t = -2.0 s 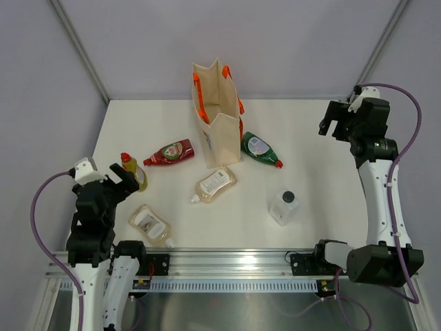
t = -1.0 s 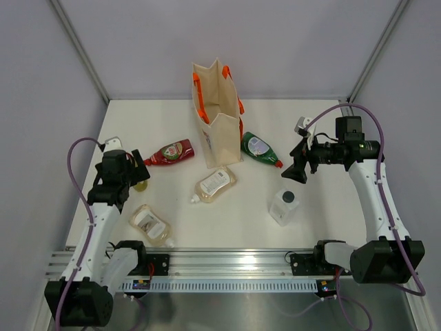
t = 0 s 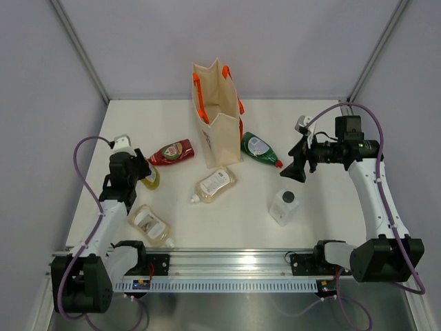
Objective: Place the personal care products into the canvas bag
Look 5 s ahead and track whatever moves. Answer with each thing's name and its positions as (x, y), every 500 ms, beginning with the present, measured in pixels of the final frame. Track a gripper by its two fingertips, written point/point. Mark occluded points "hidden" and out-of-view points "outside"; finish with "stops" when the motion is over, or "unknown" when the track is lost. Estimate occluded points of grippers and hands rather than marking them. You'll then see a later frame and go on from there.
yellow bottle with red cap: (147, 172) (170, 165) (185, 110) (212, 88) (222, 125) hidden hidden hidden hidden hidden hidden
green bottle with red cap: (260, 149) (260, 149) (260, 149) (260, 149) (260, 149) (260, 149) (260, 149) (259, 148) (272, 152) (281, 135) (261, 106)
robot's left gripper: (137, 165)/(146, 162) (160, 159)/(166, 154) (175, 100)/(179, 94) (202, 73)/(210, 68) (214, 94)/(231, 86) (197, 87)/(219, 85) (156, 132)/(180, 130) (151, 150)/(174, 146) (150, 158)/(171, 152) (152, 163)/(172, 156) (152, 171)/(171, 163)
robot's right gripper: (281, 173)/(288, 154) (278, 171)/(285, 155) (277, 169)/(284, 155) (277, 169)/(285, 155) (271, 172)/(281, 161) (260, 155)/(275, 146) (255, 157)/(268, 147) (256, 156)/(265, 151) (266, 160)/(275, 159) (277, 141)/(282, 145) (257, 90)/(262, 92)

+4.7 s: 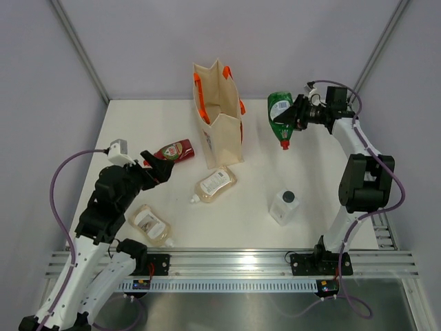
green bottle with red cap: (281, 118) (243, 95) (219, 88) (218, 117) stops
red bottle: (172, 153) (172, 153) (172, 153) (172, 153) (172, 153) (172, 153) (169, 154) (166, 154) (169, 155) (176, 149) (172, 121)
robot's left gripper: (153, 168)/(172, 161) (154, 178)/(172, 167) (153, 188)/(169, 175) (148, 172)/(173, 170) (162, 157)/(178, 173) (169, 146)/(181, 162) (165, 146)/(179, 159) (158, 152)/(166, 152) (173, 161)/(178, 157) (179, 151)/(180, 145) (175, 121)/(172, 115)
robot's right gripper: (274, 120)/(277, 124) (216, 82)/(222, 80) (215, 98)/(222, 96) (214, 96)/(230, 83) (240, 113)/(249, 97) (265, 124)/(274, 111) (266, 123)/(274, 114) (266, 129)/(273, 121) (266, 139)/(270, 131) (266, 144)/(270, 137) (266, 145)/(270, 138)

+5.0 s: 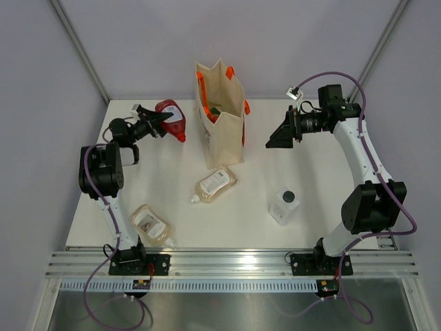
red bottle: (172, 119) (187, 98) (203, 78) (213, 97) (230, 112) (225, 113) (220, 114) stops
white bottle with black cap: (284, 207) (284, 207) (284, 207) (284, 207) (284, 207) (284, 207) (284, 207) (284, 207) (284, 207) (283, 208) (267, 199)
robot's left gripper: (175, 119)/(172, 112) (179, 94)/(177, 88) (204, 77)/(204, 70) (204, 94)/(207, 87) (203, 96)/(213, 85) (189, 91)/(206, 84) (154, 138)/(177, 136) (147, 161)/(170, 156) (148, 165)/(170, 159) stops
robot's right gripper: (266, 145)/(270, 138) (266, 145)/(270, 138) (266, 147)/(271, 140) (265, 146)/(271, 139) (251, 168)/(255, 153) (253, 187)/(251, 166) (257, 189)/(269, 169) (269, 192)/(286, 174) (276, 207)/(292, 189) (276, 208)/(285, 198) (268, 199)/(276, 192)

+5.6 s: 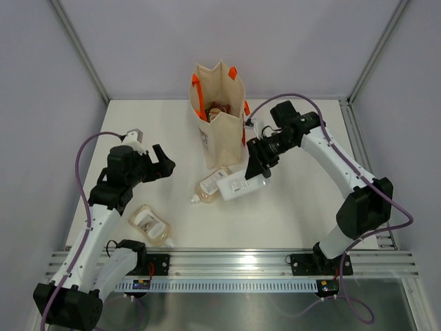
red bottle: (218, 114) (218, 114) (218, 114) hidden (215, 115) (211, 115) stops
white bottle with black cap: (242, 184) (231, 140) (221, 94) (221, 103) hidden hidden hidden hidden hidden hidden hidden
amber bottle with picture label: (152, 226) (152, 226) (152, 226) (152, 226) (152, 226) (153, 226) (160, 221) (184, 201) (206, 180) (209, 168) (212, 138)
amber bottle with white text label: (214, 184) (214, 184) (214, 184) (214, 184) (214, 184) (214, 184) (214, 184) (222, 181) (231, 177) stops
robot's left gripper: (152, 168)/(174, 163) (152, 167)/(174, 163) (151, 170)/(172, 165) (143, 181)/(162, 168) (139, 212)/(155, 191) (138, 228)/(157, 210) (154, 228)/(166, 219) (188, 196)/(198, 185) (206, 180)/(212, 172) (209, 168)/(212, 163) (210, 115)/(214, 108)
robot's right gripper: (246, 177)/(252, 173) (233, 127)/(238, 125) (225, 88)/(232, 89) (223, 97)/(231, 94) (211, 97)/(227, 85) (233, 117)/(245, 101) (243, 151)/(251, 138) (248, 168)/(251, 156) (249, 174)/(251, 162) stops

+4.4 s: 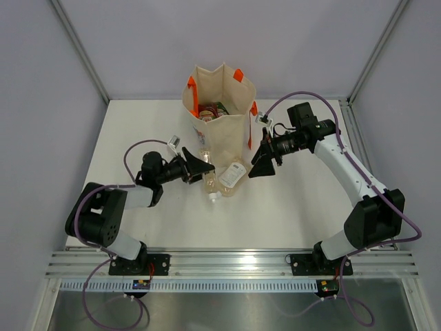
amber bottle with picture label: (209, 174) (211, 144) (214, 113) (215, 92) (229, 110) stops
amber bottle with white text label: (232, 177) (232, 177) (232, 177) (232, 177) (232, 177) (232, 177) (232, 177) (231, 179) (229, 188) (228, 183) (230, 144)
robot's left gripper: (210, 172)/(214, 165) (209, 128)/(212, 122) (212, 95)/(217, 83) (209, 94)/(215, 79) (207, 88)/(215, 70) (172, 88)/(194, 83) (142, 174)/(165, 168) (149, 186)/(169, 177) (151, 184)/(170, 175) (157, 182)/(175, 173) (160, 182)/(177, 173)
robot's right gripper: (249, 175)/(251, 163) (248, 173)/(251, 161) (249, 174)/(253, 162) (249, 175)/(254, 163) (249, 175)/(254, 162) (255, 196)/(245, 174) (242, 183)/(230, 165) (236, 186)/(224, 169) (236, 192)/(230, 178) (225, 199)/(231, 194) (220, 162)/(222, 154)

